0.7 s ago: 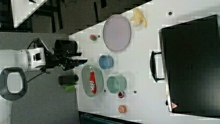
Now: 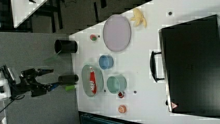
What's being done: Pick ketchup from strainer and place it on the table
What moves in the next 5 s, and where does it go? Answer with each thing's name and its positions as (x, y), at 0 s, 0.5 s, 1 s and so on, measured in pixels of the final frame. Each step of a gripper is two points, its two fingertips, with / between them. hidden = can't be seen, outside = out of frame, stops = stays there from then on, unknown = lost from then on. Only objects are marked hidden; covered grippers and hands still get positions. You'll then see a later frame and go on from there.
red ketchup bottle: (92, 82) (92, 82) (92, 82) (92, 82) (92, 82) (92, 81) (92, 80) (87, 78) (75, 75) (64, 72) (82, 62)
robot gripper: (53, 71)/(60, 84) (58, 84)/(63, 90) (62, 90)/(68, 93) (70, 90)/(76, 91) (81, 89)/(86, 90) (91, 88)/(96, 88) (91, 86)/(96, 86) (87, 84)/(92, 85) (75, 83)/(81, 83) (65, 80)/(71, 81) (84, 71)/(90, 72)

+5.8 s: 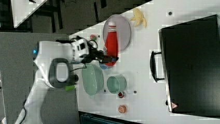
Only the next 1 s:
red ketchup bottle: (111, 46) (125, 56) (133, 61)
robot gripper: (112, 57)/(118, 59) (124, 66)/(129, 68) (131, 71)/(135, 73)

